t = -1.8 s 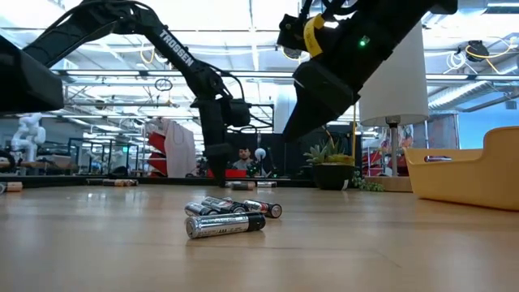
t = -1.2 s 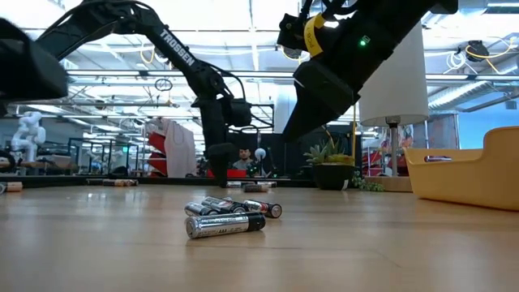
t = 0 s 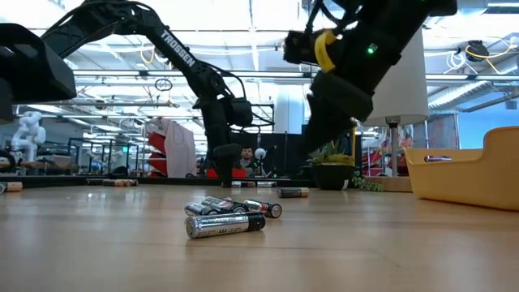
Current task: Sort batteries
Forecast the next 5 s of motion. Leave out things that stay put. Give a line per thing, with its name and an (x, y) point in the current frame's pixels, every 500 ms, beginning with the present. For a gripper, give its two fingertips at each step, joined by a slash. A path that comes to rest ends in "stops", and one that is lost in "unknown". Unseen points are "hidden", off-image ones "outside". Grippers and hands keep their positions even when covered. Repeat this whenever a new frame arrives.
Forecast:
black and copper battery: (294, 193) (323, 196) (352, 200) (394, 205) (421, 208) hidden hidden hidden hidden hidden hidden
silver and black battery: (230, 184) (234, 179) (239, 173) (249, 130) (255, 99) hidden hidden hidden hidden hidden hidden
robot's left gripper: (225, 187)/(228, 188) (226, 187)/(226, 187) (232, 181)/(233, 181) (246, 127)/(245, 125) (268, 69)/(264, 65) (286, 2)/outside (346, 6)/outside outside outside outside outside
robot's right gripper: (300, 153)/(303, 147) (319, 170)/(321, 163) (318, 169)/(321, 162) (320, 137)/(323, 130) (317, 14)/(321, 21) outside outside outside outside outside outside

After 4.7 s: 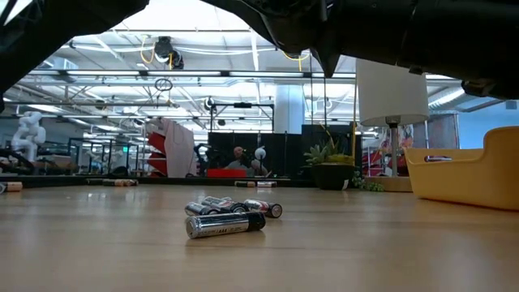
robot's left gripper: outside outside (292, 158)/(278, 165) (210, 54)/(205, 52) (223, 8)/outside (229, 28)/(227, 23) (230, 28)/(228, 20) (230, 33)/(227, 26) (230, 33)/(228, 27) (230, 40)/(229, 34) (230, 46)/(228, 40)
robot's right gripper: outside outside outside outside outside outside outside outside outside (438, 229)/(434, 227) (411, 91)/(411, 91)

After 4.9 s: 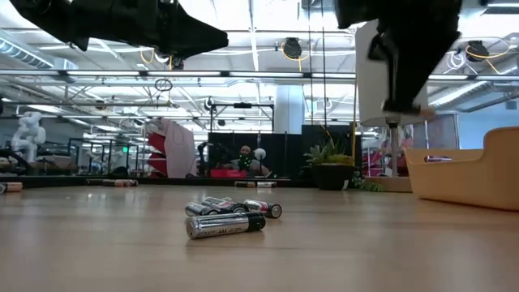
black and copper battery: (409, 110) (468, 103) (478, 125) hidden hidden hidden hidden hidden hidden hidden hidden
robot's left gripper: (230, 44)/(228, 39) (226, 62)/(224, 58) (231, 85)/(232, 86) (216, 84)/(218, 84) (192, 112)/(184, 105) (182, 122)/(150, 120) (208, 170)/(164, 175) (234, 185)/(190, 192) (230, 198)/(179, 201) (232, 204)/(179, 207) (244, 202)/(195, 209)
robot's right gripper: (399, 108)/(398, 109) (458, 108)/(458, 108) (467, 129)/(467, 129) (463, 118)/(466, 119) (317, 50)/(321, 55) (291, 57)/(285, 72) (296, 20)/(287, 38) (315, 58)/(307, 68) (318, 82)/(313, 88) (321, 80)/(316, 88) (324, 78)/(319, 86)

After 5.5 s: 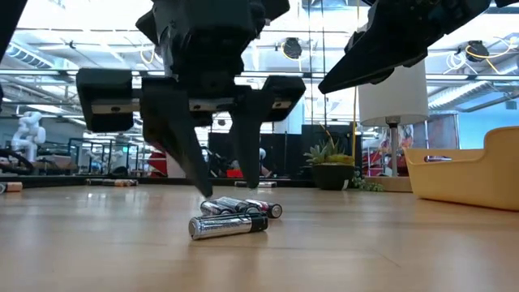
silver and black battery: (217, 211) (204, 212) (201, 212) (201, 212) (203, 212) (201, 212) (158, 219) (144, 223) (130, 228) stops
silver and black battery: (237, 207) (226, 207) (221, 208) (221, 208) (225, 207) (233, 207) (225, 208) (277, 207) (328, 205) (360, 202) (384, 199)
silver and black battery: (233, 205) (233, 205) (230, 205) (230, 205) (232, 205) (230, 204) (225, 204) (221, 204) stops
silver and black battery: (263, 208) (263, 208) (263, 208) (263, 208) (263, 208) (263, 208) (263, 208) (297, 205) (331, 202) (361, 200) (384, 197)
robot's left gripper: (251, 186)/(206, 194) (258, 182)/(214, 191) (250, 187)/(203, 196) (246, 189)/(198, 197) (249, 194)/(204, 202) (254, 196)/(211, 203) (248, 211)/(204, 217) (235, 194)/(234, 194) (222, 126)/(222, 126) (180, 108)/(180, 108) (65, 112)/(65, 112)
robot's right gripper: (326, 80)/(320, 88) (326, 81)/(321, 89) (326, 81)/(321, 89) (346, 83)/(343, 91) (353, 84)/(349, 92) (354, 85)/(350, 92) (351, 85)/(348, 92) (352, 81)/(349, 90) (366, 73)/(361, 85) (374, 87)/(371, 101) (313, 58)/(307, 84)

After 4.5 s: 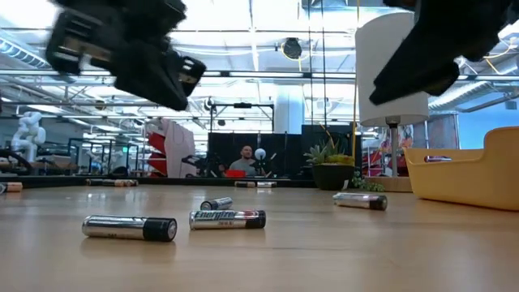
silver and black battery: (228, 220) (227, 219) (241, 218) (254, 216) (260, 218) stops
silver and black battery: (130, 228) (129, 228) (162, 224) (196, 220) (211, 219) (213, 219) stops
silver and black battery: (360, 202) (384, 199) (395, 197) (405, 195) (410, 195) stops
silver and black battery: (217, 205) (217, 205) (217, 205) (217, 205) (217, 205) (217, 205) (212, 207) (223, 183) (299, 99) (369, 28) hidden
silver and black battery: (361, 200) (384, 197) (394, 196) (405, 194) hidden hidden hidden hidden hidden hidden hidden
robot's left gripper: (180, 108)/(180, 108) (65, 112)/(65, 112) outside (174, 203)/(174, 203) (224, 105)/(224, 105) (220, 91)/(220, 91) (181, 87)/(181, 87) (150, 86)/(149, 86) (156, 89)/(144, 88) (210, 66)/(200, 62) (216, 66)/(206, 61)
robot's right gripper: (374, 87)/(371, 101) (313, 58)/(307, 84) (267, 92)/(264, 112) (274, 105)/(271, 118) (278, 151)/(275, 154) (236, 133)/(231, 133) (227, 201)/(217, 193) (233, 224)/(232, 224) (296, 71)/(296, 72) (483, 32)/(482, 32) outside

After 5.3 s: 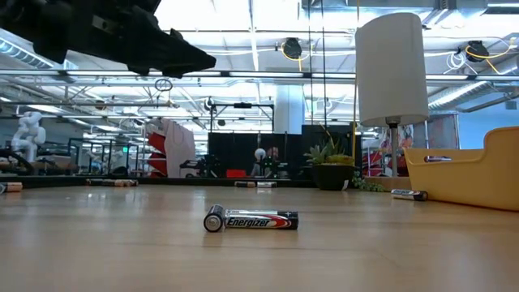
silver and black battery: (261, 220) (261, 220) (261, 220) (259, 220) (250, 219) (262, 195) (357, 77) hidden hidden hidden hidden
silver and black battery: (215, 219) (215, 219) (215, 219) (209, 219) (178, 217) (145, 216) (99, 215) (85, 215) (92, 215) (103, 215) (125, 216)
robot's left gripper: (216, 64)/(206, 59) (208, 73)/(195, 67) (205, 70)/(191, 66) (199, 86)/(184, 83) (190, 104)/(177, 98) (183, 110)/(168, 104) (181, 114)/(165, 109) (172, 127)/(157, 122) (179, 116)/(164, 110) stops
robot's right gripper: outside outside outside (301, 1)/(298, 33) (258, 204)/(258, 204) (264, 240)/(265, 239) (318, 96)/(318, 96) outside outside outside outside

